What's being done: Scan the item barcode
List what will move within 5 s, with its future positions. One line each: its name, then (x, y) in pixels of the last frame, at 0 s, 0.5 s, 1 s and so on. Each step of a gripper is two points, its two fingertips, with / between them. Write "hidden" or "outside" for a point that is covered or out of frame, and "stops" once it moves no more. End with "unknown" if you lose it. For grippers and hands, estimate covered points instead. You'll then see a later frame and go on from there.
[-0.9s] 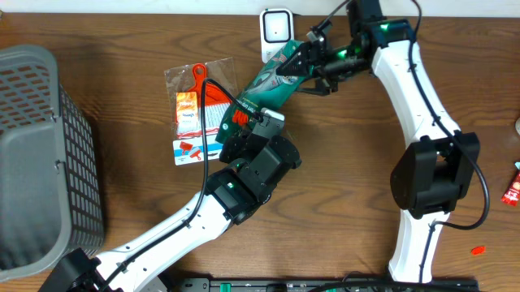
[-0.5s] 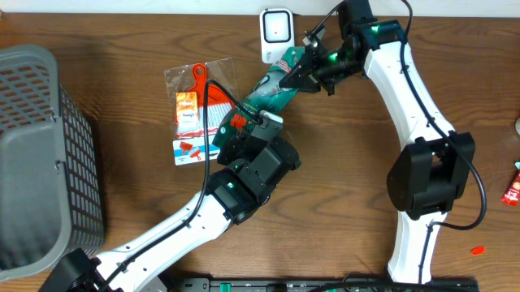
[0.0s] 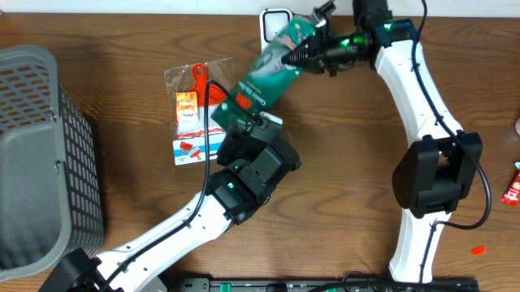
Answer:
green 3M gloves package: (263, 76) (243, 58) (249, 52) (252, 48) (261, 41) (256, 42) (249, 51) (247, 48) (242, 42) (241, 47) (255, 63)
robot's right gripper: (282, 60)/(282, 60) (263, 43)/(263, 43) (268, 38)/(268, 38) (265, 40)/(265, 40) (280, 33)/(280, 33) (270, 33)/(270, 33) (270, 46)/(270, 46) (270, 41)/(270, 41) (266, 32)/(266, 32) (266, 36)/(266, 36) (284, 69)/(284, 69)

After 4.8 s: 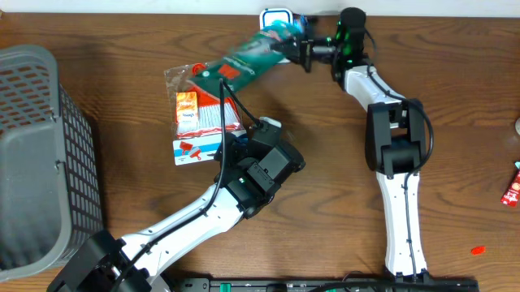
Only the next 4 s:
green 3M gloves package: (246, 59) (269, 68) (292, 77) (369, 97) (446, 118) (502, 110) hidden hidden (515, 183)
robot's right gripper: (274, 51)/(274, 51) (280, 77)/(280, 77) (314, 66)/(314, 66) (422, 100)/(422, 100) (477, 99)/(477, 99) outside outside outside outside

